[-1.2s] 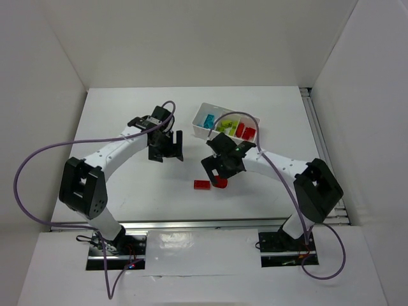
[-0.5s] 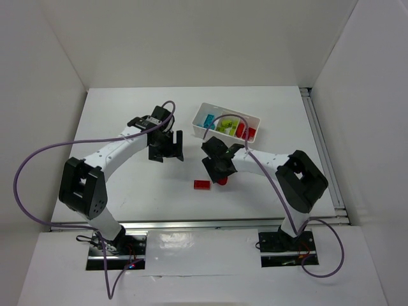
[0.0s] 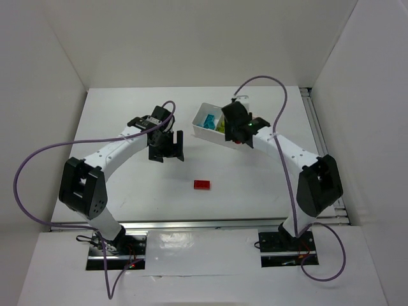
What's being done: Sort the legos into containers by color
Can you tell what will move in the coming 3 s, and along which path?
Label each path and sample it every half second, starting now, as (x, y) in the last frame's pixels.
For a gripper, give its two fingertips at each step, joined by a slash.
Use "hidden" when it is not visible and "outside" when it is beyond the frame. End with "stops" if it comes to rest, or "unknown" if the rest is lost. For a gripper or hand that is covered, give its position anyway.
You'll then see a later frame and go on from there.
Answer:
red rounded lego: (237, 139) (246, 135) hidden (247, 136) stops
red rectangular lego brick: (202, 185) (202, 185) (202, 185) (204, 184) (217, 167) (243, 131) (244, 131)
robot's left gripper: (164, 161)/(182, 160) (164, 161)/(183, 160) (153, 156)/(172, 154) stops
robot's right gripper: (232, 135)/(244, 135) (238, 122)/(256, 123) (202, 166)/(221, 158) (200, 191)/(213, 179) (212, 169)/(218, 165) (244, 120)/(251, 121) (247, 113)/(266, 119)

